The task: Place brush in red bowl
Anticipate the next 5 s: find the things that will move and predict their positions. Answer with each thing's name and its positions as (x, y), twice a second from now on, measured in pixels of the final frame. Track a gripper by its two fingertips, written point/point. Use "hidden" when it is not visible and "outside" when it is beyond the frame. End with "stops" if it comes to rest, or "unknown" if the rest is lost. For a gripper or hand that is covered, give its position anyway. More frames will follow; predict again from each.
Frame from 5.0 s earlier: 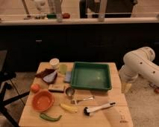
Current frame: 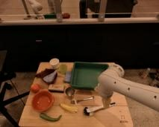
robot's right gripper: (105, 107)/(95, 90) (102, 110)/(91, 93) (100, 113)/(89, 97) (98, 115)/(86, 99) (96, 116)/(84, 100) (95, 117)/(82, 101) (93, 118)/(80, 103) (92, 120)/(79, 105) (92, 120)/(79, 106) (92, 121)/(78, 107) (91, 122)/(78, 108)

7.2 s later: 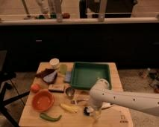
white dish brush with black bristles: (98, 109) (98, 109) (98, 109) (98, 109) (98, 109) (98, 109) (98, 110) (99, 112) stops
robot's right gripper: (96, 118)/(85, 103) (101, 118)/(91, 101) (104, 118)/(94, 101) (104, 118)/(95, 101) (105, 118)/(96, 101) (103, 116)/(98, 105) (103, 114)/(99, 106) (102, 108)/(101, 107) (101, 105)/(100, 103) (103, 110)/(98, 100) (108, 115)/(97, 99)

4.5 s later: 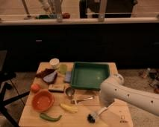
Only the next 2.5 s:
robot's right gripper: (103, 110)/(98, 100) (108, 115)/(97, 99) (110, 117)/(98, 101) (111, 119)/(99, 103) (110, 121)/(97, 105) (108, 123)/(96, 107)

